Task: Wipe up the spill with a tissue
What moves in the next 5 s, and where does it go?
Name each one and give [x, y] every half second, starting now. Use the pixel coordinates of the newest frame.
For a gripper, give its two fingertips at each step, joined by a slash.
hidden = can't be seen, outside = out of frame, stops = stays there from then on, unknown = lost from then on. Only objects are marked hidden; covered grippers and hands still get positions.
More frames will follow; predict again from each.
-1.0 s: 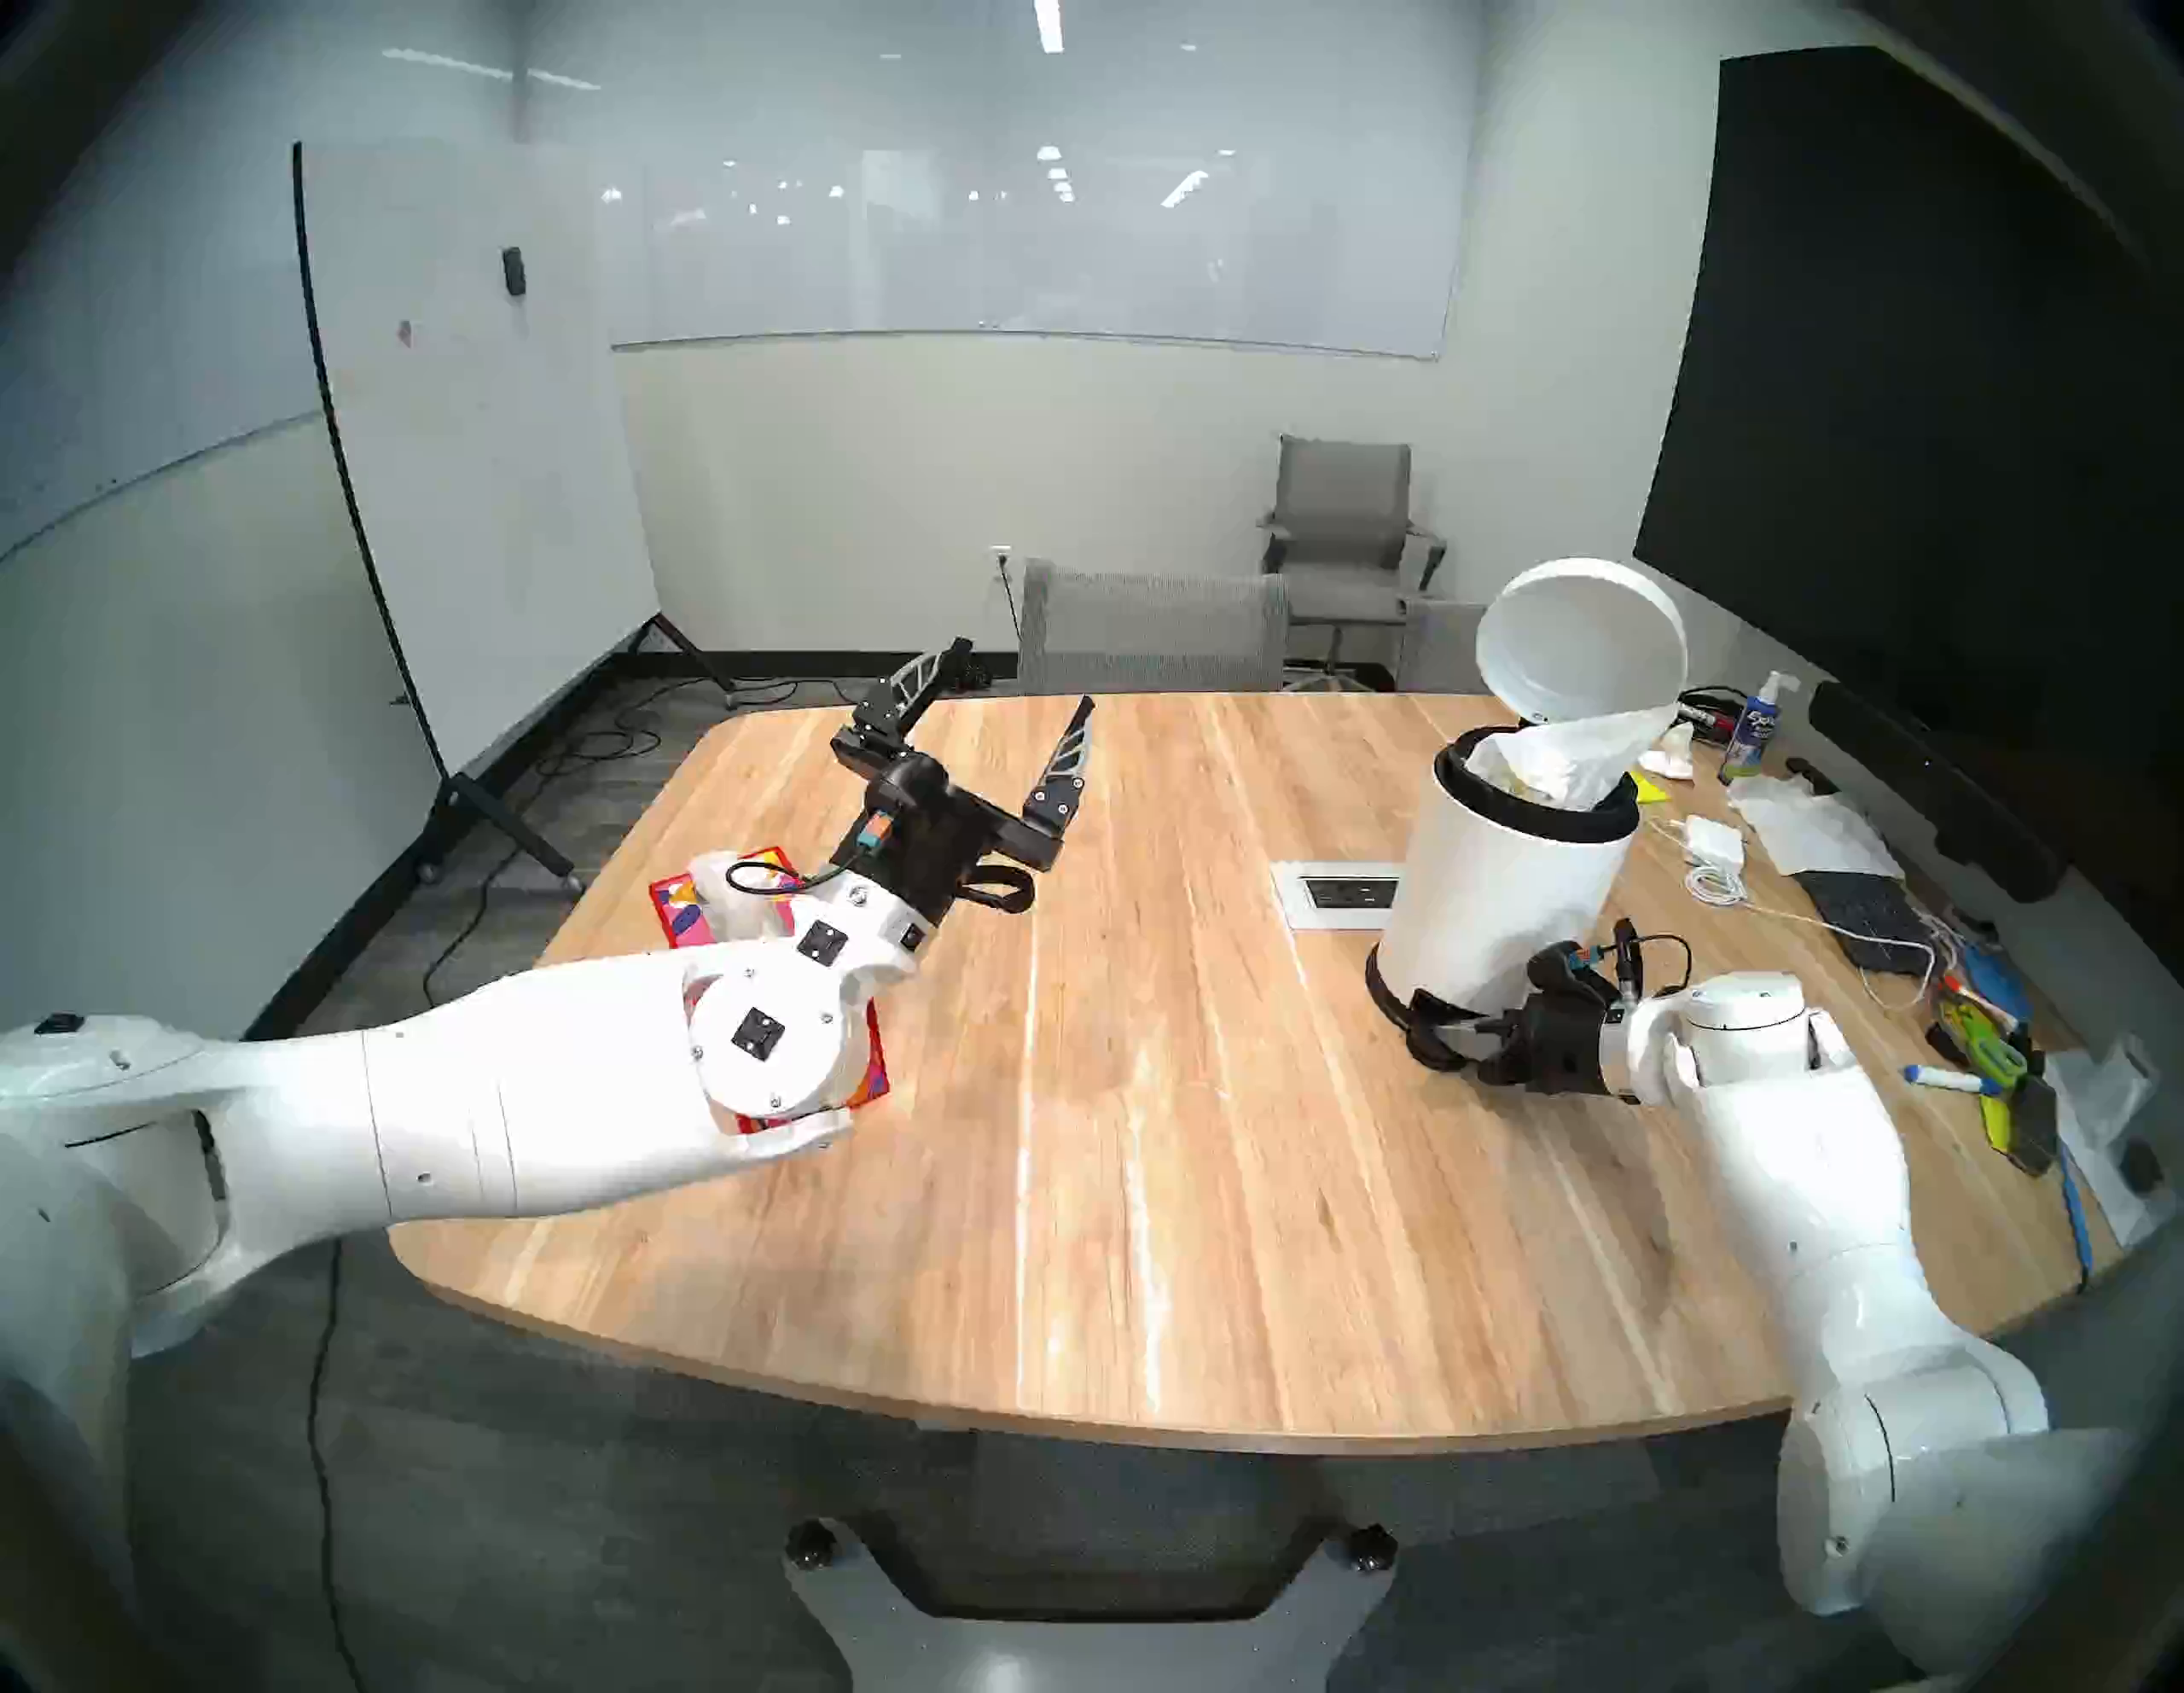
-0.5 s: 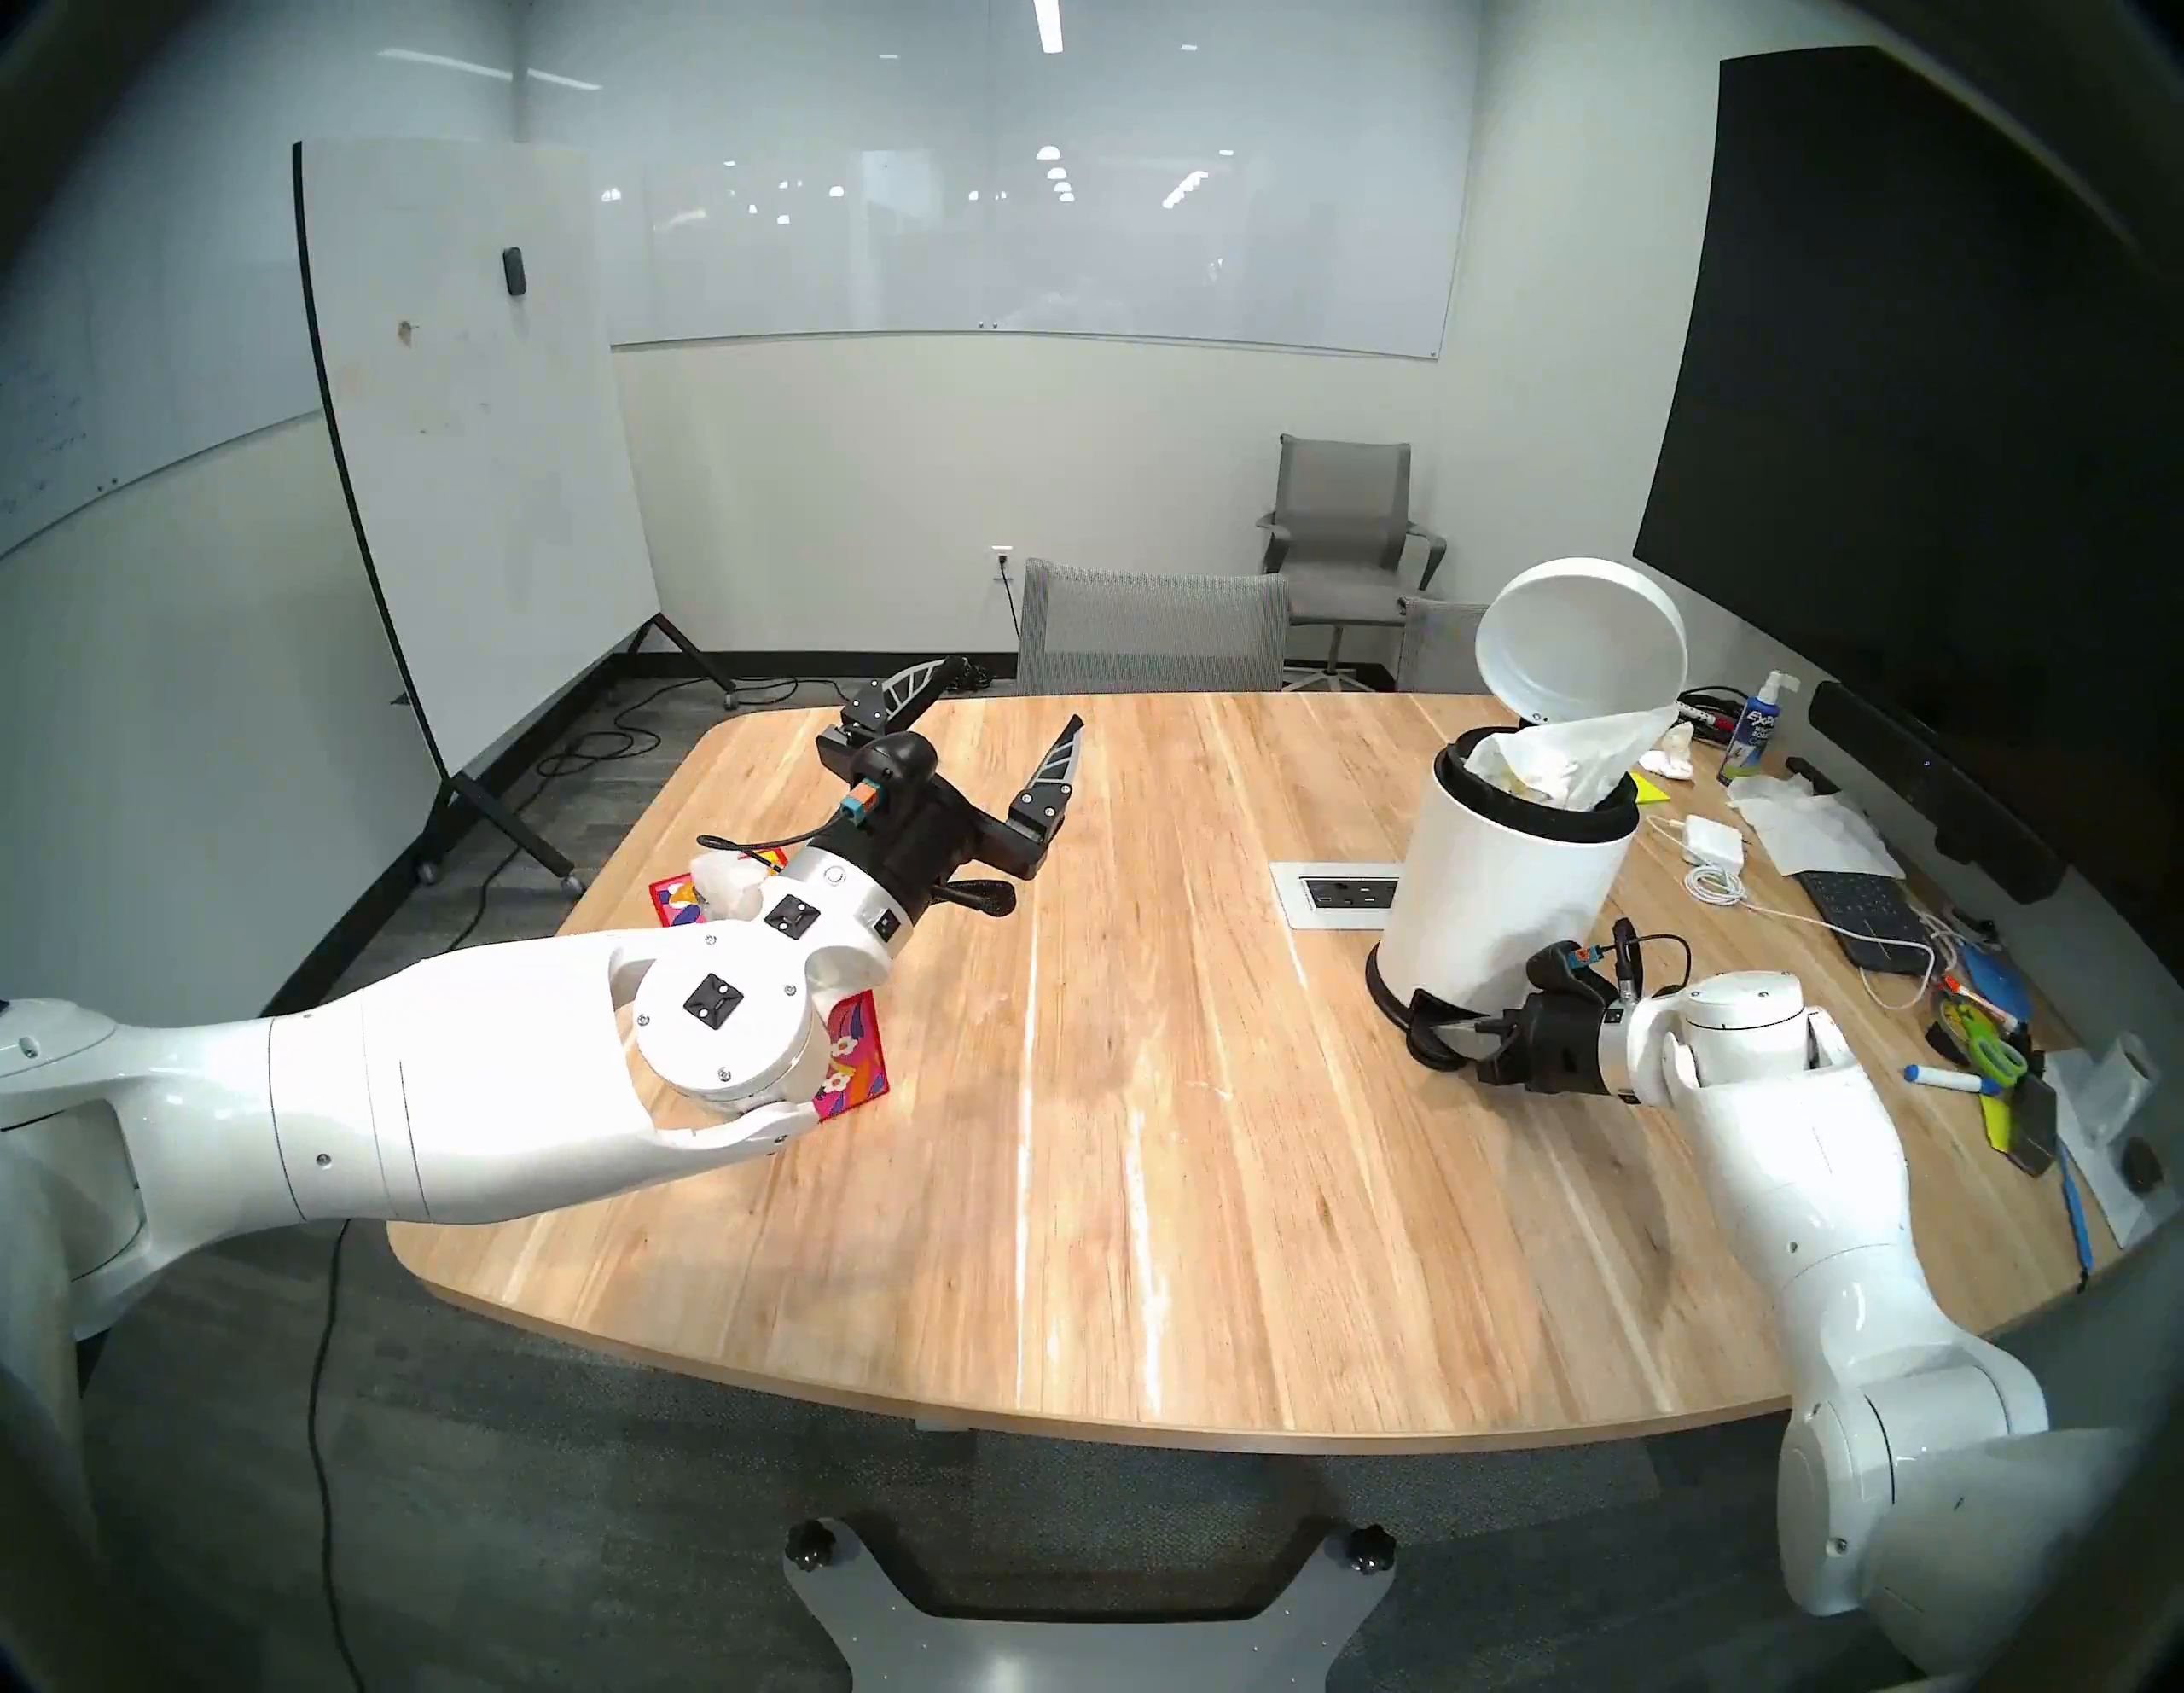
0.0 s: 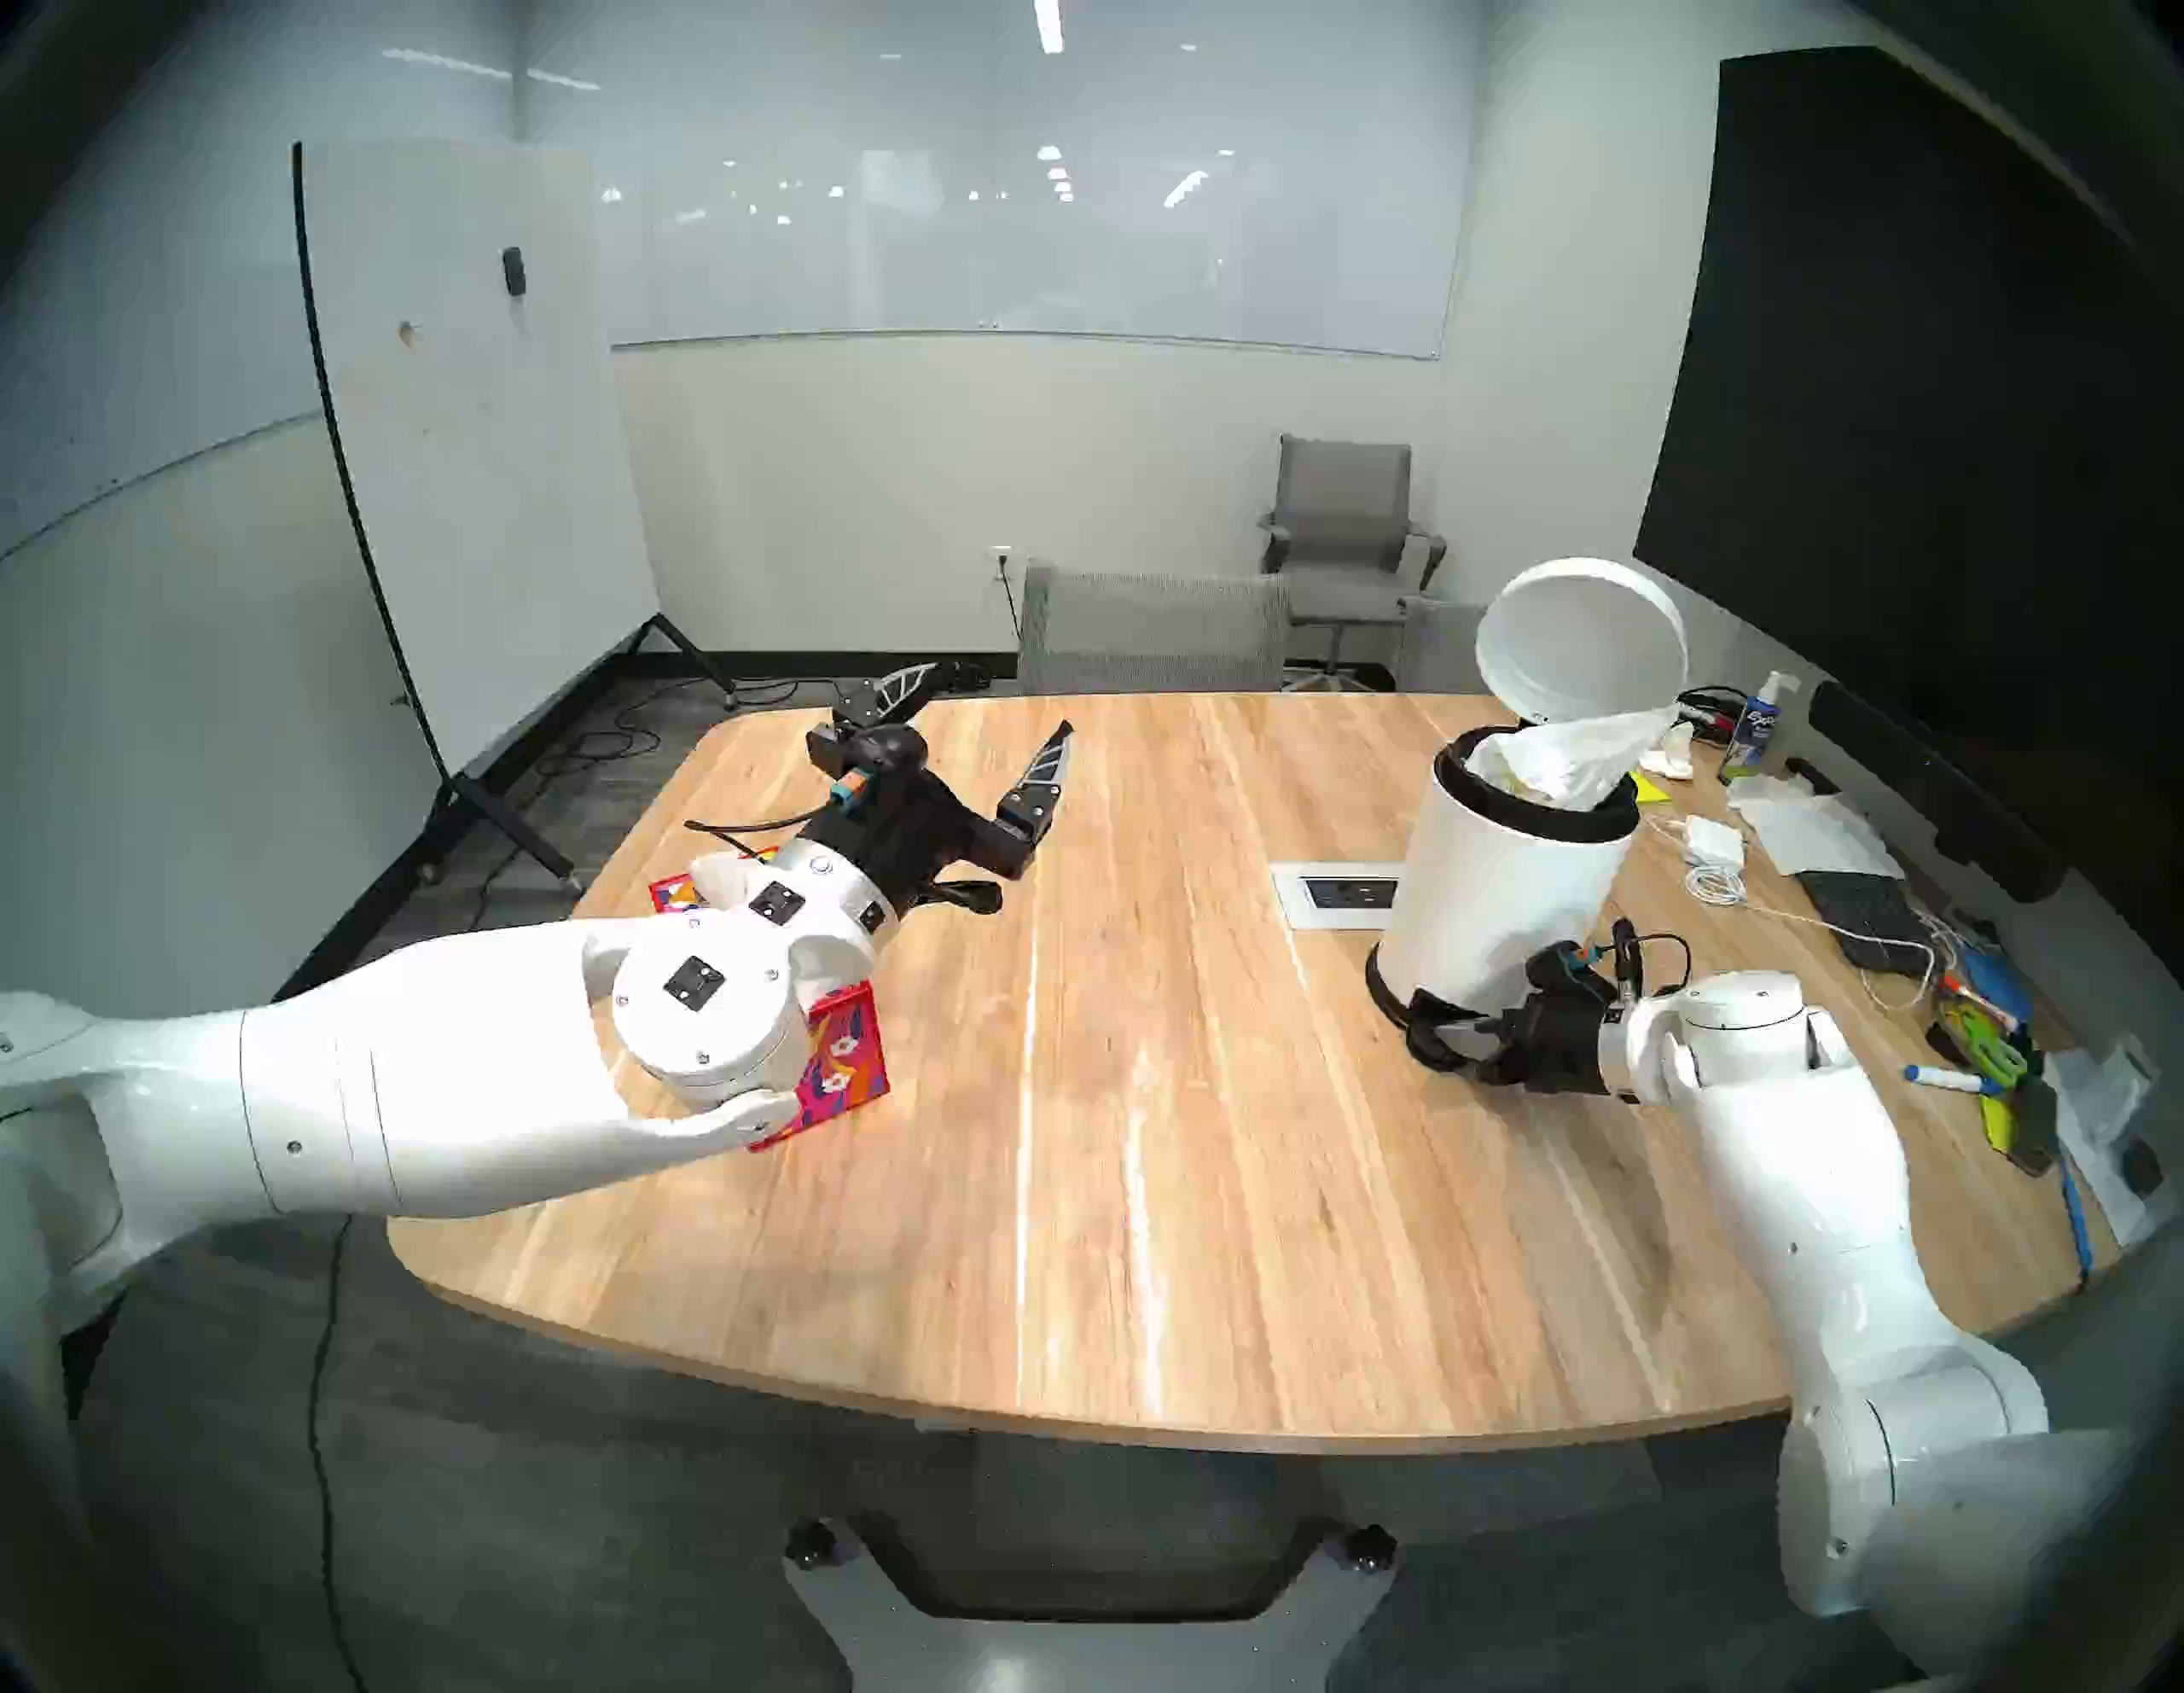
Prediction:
white pedal trash can: [1519, 840] [1519, 840] [1519, 840] [1519, 840] [1515, 850] [1512, 856] [1512, 862] [1509, 869] stops
robot's right gripper: [1438, 1035]/[1436, 1036] [1439, 1035]/[1437, 1037] [1438, 1033]/[1436, 1034] [1445, 1034]/[1442, 1035] [1434, 1023]/[1432, 1024] [1406, 988]/[1403, 989] [1383, 959]/[1381, 960] [1359, 934]/[1356, 936] [1349, 921]/[1346, 923] [1354, 899]/[1351, 900] [1335, 884]/[1332, 886]

